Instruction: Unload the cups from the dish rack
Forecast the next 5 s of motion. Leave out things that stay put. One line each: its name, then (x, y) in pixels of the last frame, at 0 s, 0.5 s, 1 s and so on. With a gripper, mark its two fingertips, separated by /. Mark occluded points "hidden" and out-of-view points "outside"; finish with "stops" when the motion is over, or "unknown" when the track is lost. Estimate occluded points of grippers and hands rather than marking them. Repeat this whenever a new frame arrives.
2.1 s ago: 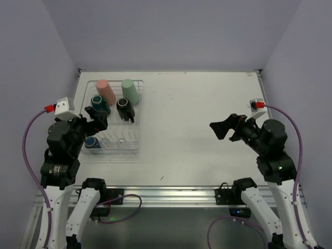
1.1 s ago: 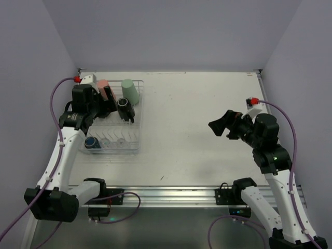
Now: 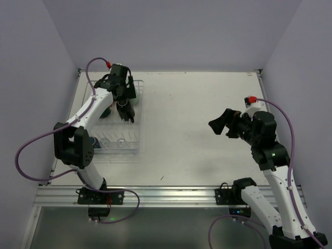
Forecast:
black mug: (126, 109) (126, 109) (126, 109) (125, 109) (125, 109) (124, 108) (122, 96) (140, 101) (148, 113) (150, 117) (153, 118)
robot's left gripper: (113, 99)/(131, 96) (115, 102)/(132, 99) (116, 105)/(133, 103) (116, 109)/(133, 106) (117, 108)/(131, 106) (116, 107)/(130, 105) (107, 88)/(124, 85) (132, 100)/(144, 105) (140, 105)/(149, 115) (143, 110)/(151, 120) (146, 110)/(154, 122)
robot's right gripper: (210, 122)/(225, 124) (210, 122)/(226, 125) (210, 123)/(226, 125) (210, 123)/(226, 125) (210, 123)/(226, 126) (209, 123)/(224, 126) (199, 117)/(212, 120) (187, 102)/(189, 112) (169, 105)/(168, 120) (164, 102)/(162, 117) (156, 106)/(155, 113)

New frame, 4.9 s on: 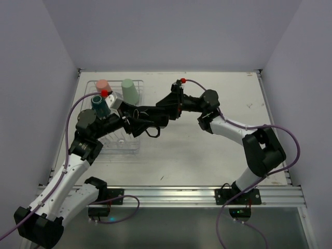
black mug: (153, 118) (155, 119) (157, 126) (182, 112) (227, 121) (245, 122) (245, 126) stops
robot's left gripper: (146, 110)/(154, 122) (148, 113)/(154, 124) (147, 111)/(155, 125) (119, 97)/(137, 98) (116, 104)/(134, 102) (117, 97)/(136, 93) (118, 87)/(137, 84) (119, 86)/(137, 83) (118, 85)/(136, 82) (119, 88)/(136, 85) (123, 88)/(134, 86)
robot's right gripper: (156, 105)/(155, 113) (157, 112)/(157, 113) (159, 118)/(158, 119) (182, 108)/(182, 109) (225, 114)/(225, 115) (238, 117)/(239, 118) (237, 121)/(238, 122) (234, 120)/(239, 122) (228, 116)/(242, 122) (226, 112)/(241, 117) (225, 109)/(241, 115)

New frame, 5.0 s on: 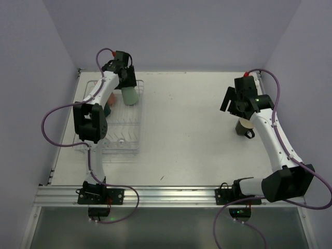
light green cup: (129, 92) (133, 80) (153, 101) (163, 108) (167, 109) (169, 111) (184, 106) (212, 101) (228, 107) stops
robot's left gripper: (123, 88)/(134, 86) (118, 76)/(130, 73) (143, 101)/(149, 102) (157, 101)/(162, 106) (161, 104)/(165, 110) (160, 106)/(166, 114) (138, 91)/(153, 92) (115, 102)/(133, 97) (99, 86)/(117, 77) (92, 88)/(109, 80) (93, 86)/(109, 79)
robot's right gripper: (225, 109)/(241, 115) (199, 99)/(212, 104) (179, 96)/(181, 105) (180, 99)/(178, 110) (172, 103)/(170, 112) (170, 104)/(170, 105) (186, 102)/(186, 102) (206, 94)/(207, 94) (222, 104)/(223, 105) (222, 106)/(223, 107) (217, 106)/(227, 109)

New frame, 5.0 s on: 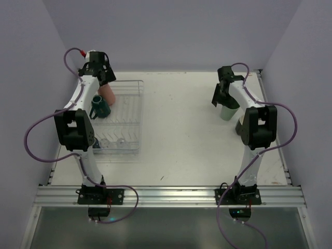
pink cup: (106, 92) (106, 92) (106, 92) (107, 82) (120, 78) (142, 94) (150, 94) (150, 92) (149, 90) (152, 94) (164, 95)
robot's left gripper: (94, 86)/(110, 79) (95, 90)/(111, 85) (99, 91)/(111, 87) (94, 81)/(107, 76) (111, 76)/(123, 74) (139, 89)/(146, 96) (145, 90)/(151, 98) (145, 88)/(151, 96) (144, 85)/(150, 93) (146, 89)/(151, 97) (139, 84)/(148, 94)
robot's right gripper: (217, 106)/(228, 108) (217, 98)/(229, 102) (217, 97)/(229, 101) (211, 96)/(225, 99) (185, 96)/(194, 101) (172, 93)/(173, 103) (167, 90)/(164, 101) (166, 93)/(164, 103) (162, 98)/(161, 107) (153, 101)/(153, 101) (162, 104)/(162, 104)

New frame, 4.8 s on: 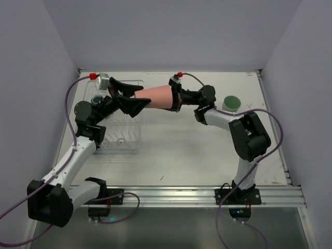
pink cup: (154, 98) (185, 90) (222, 87) (235, 93) (232, 100) (230, 103) (229, 105) hidden hidden (231, 105) (231, 105)
robot's left gripper: (143, 87)/(150, 99) (116, 81)/(133, 80) (114, 91)/(132, 87) (116, 93)/(133, 89) (115, 93)/(132, 89) (111, 95)/(129, 91) (87, 98)/(105, 91) (85, 104)/(104, 101) (90, 100)/(107, 100) (92, 102)/(109, 104) (92, 104)/(108, 105)
robot's right gripper: (157, 105)/(157, 106) (182, 91)/(182, 92) (232, 94)/(232, 94) (244, 100)/(244, 100) (240, 105)/(241, 106) (236, 105)/(243, 108) (221, 97)/(231, 100) (195, 103)/(208, 104) (175, 120)/(187, 116) (174, 123)/(186, 119) (174, 122)/(186, 118)

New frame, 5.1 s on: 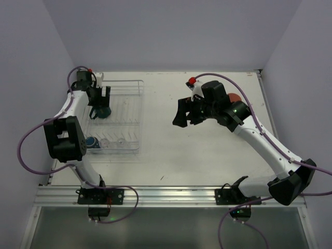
dark teal mug: (101, 106) (100, 106) (100, 105) (116, 83) (143, 81) (168, 94) (172, 97) (176, 100) (182, 100) stops
robot's left gripper: (92, 104)/(108, 105) (94, 104)/(108, 104) (94, 103)/(108, 103) (97, 70)/(112, 69) (135, 80)/(145, 80) (164, 90)/(169, 92) (171, 95)/(170, 93) (177, 102)/(174, 94) (182, 101)/(179, 93) stops
robot's right gripper: (174, 122)/(186, 118) (174, 122)/(186, 118) (174, 121)/(187, 118) (175, 119)/(188, 116) (196, 119)/(210, 120) (201, 131)/(213, 133) (201, 114)/(209, 115) (196, 114)/(201, 114) (192, 119)/(196, 117) stops

